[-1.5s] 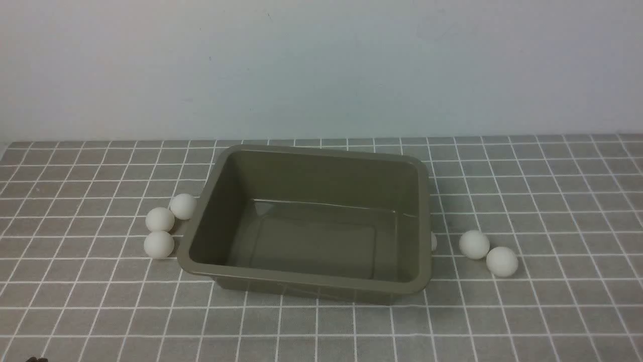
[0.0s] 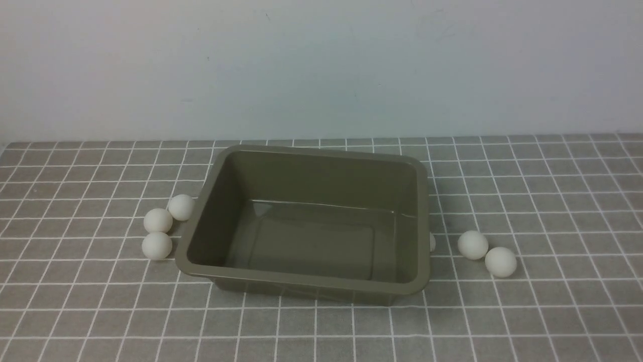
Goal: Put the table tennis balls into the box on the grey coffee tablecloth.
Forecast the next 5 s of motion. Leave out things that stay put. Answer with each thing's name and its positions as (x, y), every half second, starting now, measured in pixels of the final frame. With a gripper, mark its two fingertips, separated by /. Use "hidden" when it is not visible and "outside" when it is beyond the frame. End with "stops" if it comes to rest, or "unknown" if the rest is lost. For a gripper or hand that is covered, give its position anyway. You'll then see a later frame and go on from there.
white table tennis ball: (157, 245) (157, 245) (158, 244) (158, 246) (160, 252) (170, 236) (219, 220) (255, 252) (284, 272) stops
white table tennis ball: (500, 261) (501, 261) (502, 261) (502, 261) (502, 261) (502, 261) (502, 261) hidden hidden (335, 225) (305, 219)
robot's left gripper: outside (87, 207)/(87, 207) (132, 225)/(133, 225) (145, 233)/(181, 231) (154, 240)/(184, 238) (130, 210)/(157, 210) (233, 217)/(258, 223) (169, 151)/(177, 152) (122, 206)/(133, 206) (136, 218)/(173, 222) (127, 207)/(150, 211)
robot's right gripper: outside outside outside outside outside (610, 214)/(623, 214) (499, 243)/(539, 235) (499, 273)/(525, 267) (387, 171)/(414, 165) (454, 140)/(492, 126) (537, 195)/(553, 194)

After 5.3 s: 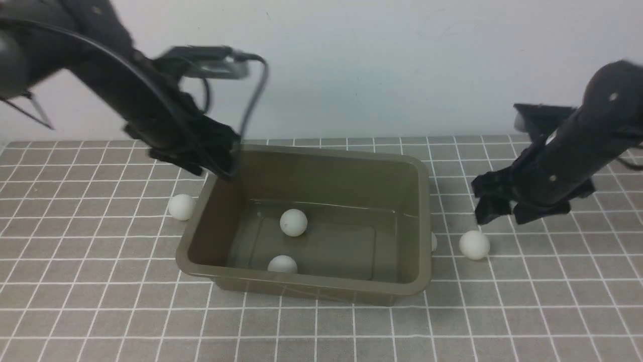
white table tennis ball: (282, 268) (280, 268) (275, 268) (270, 267) (270, 267) (270, 267) (268, 267) (250, 267) (235, 268) (241, 269) (254, 272)
white table tennis ball: hidden (367, 243) (376, 254) (383, 273) (376, 280) (364, 279) (339, 277) (293, 272) (270, 268) (270, 268) (284, 268)
white table tennis ball: (182, 207) (182, 207) (182, 207) (181, 207) (195, 201) (225, 189) (248, 180) (261, 203) (283, 240) (303, 266) (321, 267)
white table tennis ball: (293, 222) (262, 232) (245, 245) (243, 249) (243, 243) (241, 237) (234, 234) (223, 242) (221, 246) (227, 244) (238, 240)
white table tennis ball: (474, 244) (484, 180) (410, 186) (312, 206) (270, 204) (258, 201) (244, 199) (236, 199) (234, 198) (248, 200) (285, 202)
white table tennis ball: (423, 242) (423, 242) (423, 242) (422, 239) (421, 238) (422, 239) (424, 240) (438, 214) (428, 190) (358, 220) (342, 246)
olive plastic box: (308, 223) (308, 223) (308, 223) (307, 222) (304, 221) (299, 221) (291, 221) (284, 221) (284, 220) (294, 221) (300, 221)
robot's left gripper: (203, 170)/(225, 173) (237, 166)/(266, 176) (158, 176)/(164, 177) (168, 202)/(204, 207) (159, 198)/(182, 202) (233, 146)/(254, 152) (243, 179)/(262, 187) (223, 163)/(251, 173) (114, 159)/(114, 159) (183, 208)/(183, 208) (139, 112)/(139, 112)
robot's right gripper: (481, 218)/(514, 219) (473, 239)/(499, 238) (381, 159)/(408, 155) (406, 145)/(449, 131) (529, 116)/(551, 114) (478, 216)/(505, 219) (415, 225)/(448, 223) (415, 242)/(436, 240) (392, 156)/(416, 153) (367, 140)/(400, 129) outside

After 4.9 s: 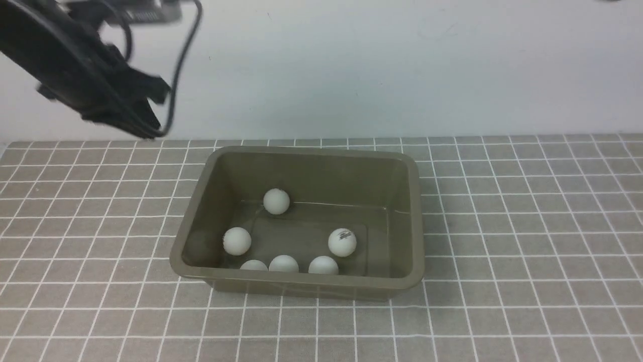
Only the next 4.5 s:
white table tennis ball: (323, 269) (316, 259) (309, 249) stops
white table tennis ball: (276, 201) (317, 204) (359, 207) (369, 207) (379, 206) stops
white table tennis ball: (342, 242) (344, 258) (347, 275) (337, 273) (327, 271) (332, 271) (339, 271) (336, 271) stops
robot's left gripper: (152, 130)/(152, 130) (74, 110)/(74, 110) (41, 281)/(41, 281) (42, 338)/(42, 338) (7, 329)/(7, 329) outside stops

